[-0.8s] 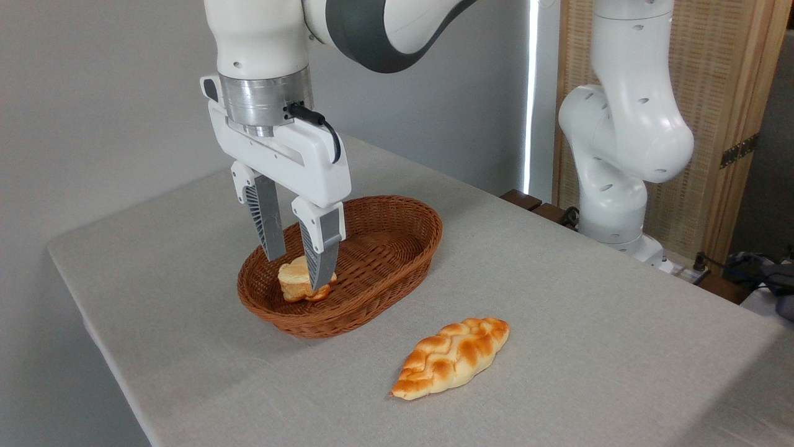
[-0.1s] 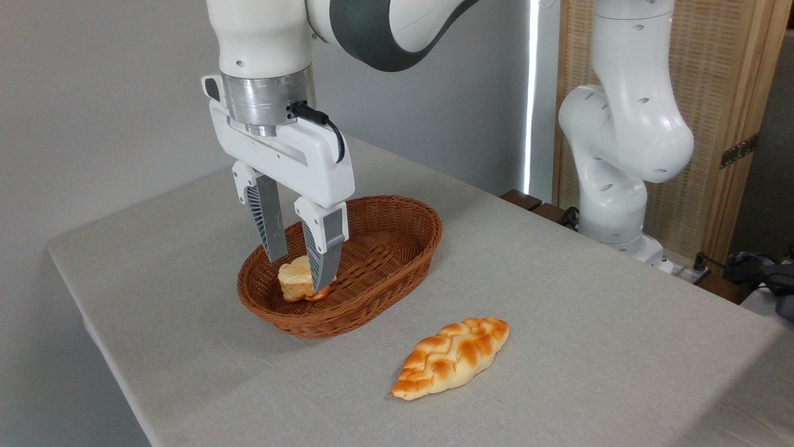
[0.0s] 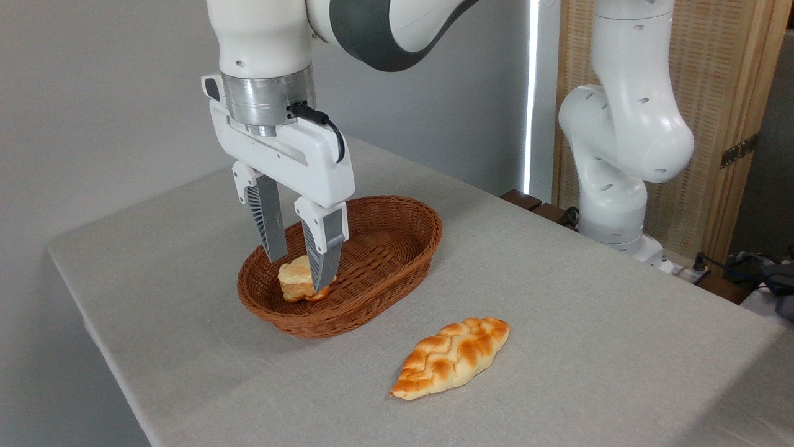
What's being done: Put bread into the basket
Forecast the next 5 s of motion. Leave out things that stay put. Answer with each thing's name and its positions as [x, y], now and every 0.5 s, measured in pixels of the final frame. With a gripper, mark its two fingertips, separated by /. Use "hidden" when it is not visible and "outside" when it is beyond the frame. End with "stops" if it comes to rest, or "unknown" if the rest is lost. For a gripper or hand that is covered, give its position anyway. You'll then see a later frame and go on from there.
braided bread loaf: [450, 356] [450, 356] [450, 356] [450, 356] [450, 356] [450, 356] [449, 355] [448, 356] [429, 348] [374, 281] [335, 231]
robot gripper: [277, 261]/[321, 291] [277, 261]/[321, 291] [299, 276]/[345, 309] [371, 308]/[411, 343] [428, 336]/[464, 371] [430, 343]/[464, 378] [432, 349]/[462, 381] [436, 353]/[455, 376] [418, 342]/[435, 361] [363, 274]/[379, 292] [325, 224]/[341, 241]

